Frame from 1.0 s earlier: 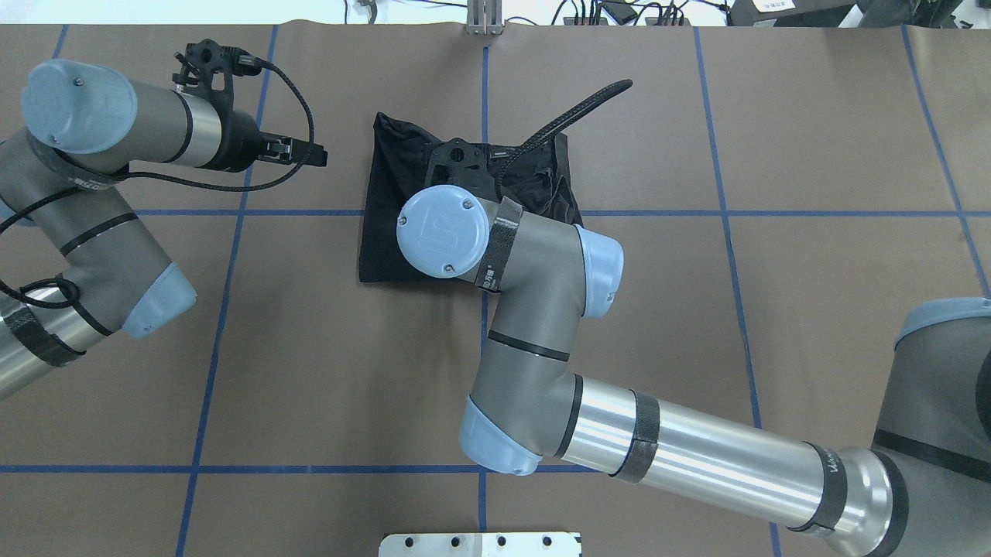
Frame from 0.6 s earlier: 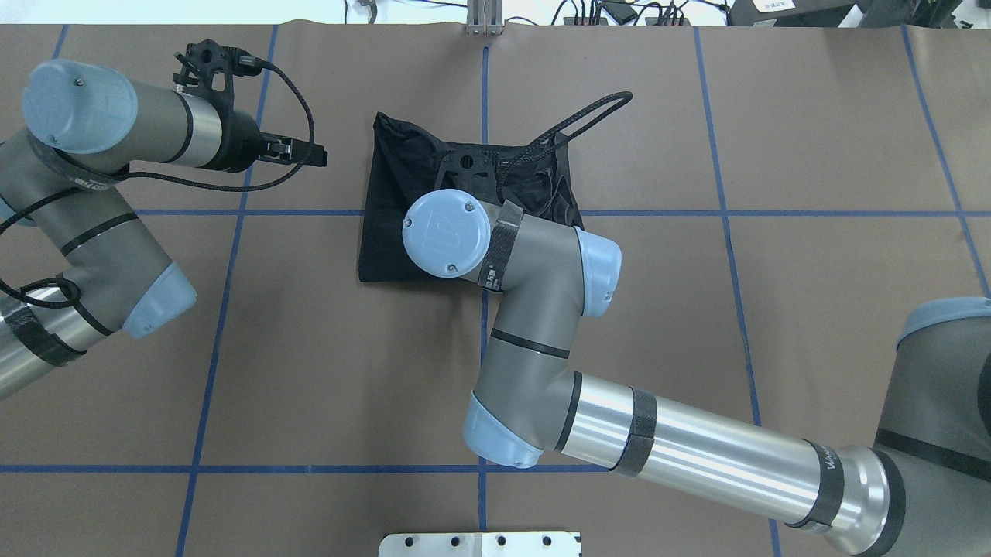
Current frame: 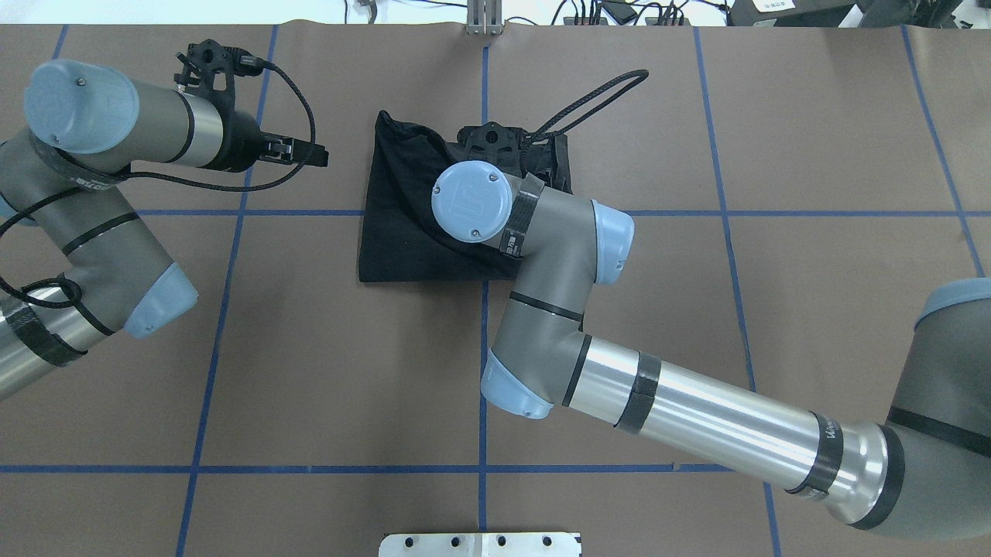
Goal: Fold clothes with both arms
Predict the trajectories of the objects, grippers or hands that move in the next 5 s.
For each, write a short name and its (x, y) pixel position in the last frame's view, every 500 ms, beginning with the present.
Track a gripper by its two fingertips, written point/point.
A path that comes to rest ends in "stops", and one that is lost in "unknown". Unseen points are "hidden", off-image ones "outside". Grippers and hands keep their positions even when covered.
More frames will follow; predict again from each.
robot's left gripper: (275, 151)/(326, 159) (274, 148)/(326, 156) (273, 148)/(324, 156) (264, 145)/(318, 152) (216, 149)/(277, 165) (103, 110)/(167, 138) outside/(14, 140) outside outside outside outside
robot's right gripper: (504, 210)/(504, 210) (521, 143)/(521, 143) (519, 105)/(519, 105) (510, 106)/(510, 106) (571, 135)/(604, 135) (679, 143)/(743, 135) (861, 165)/(922, 147) outside outside outside outside

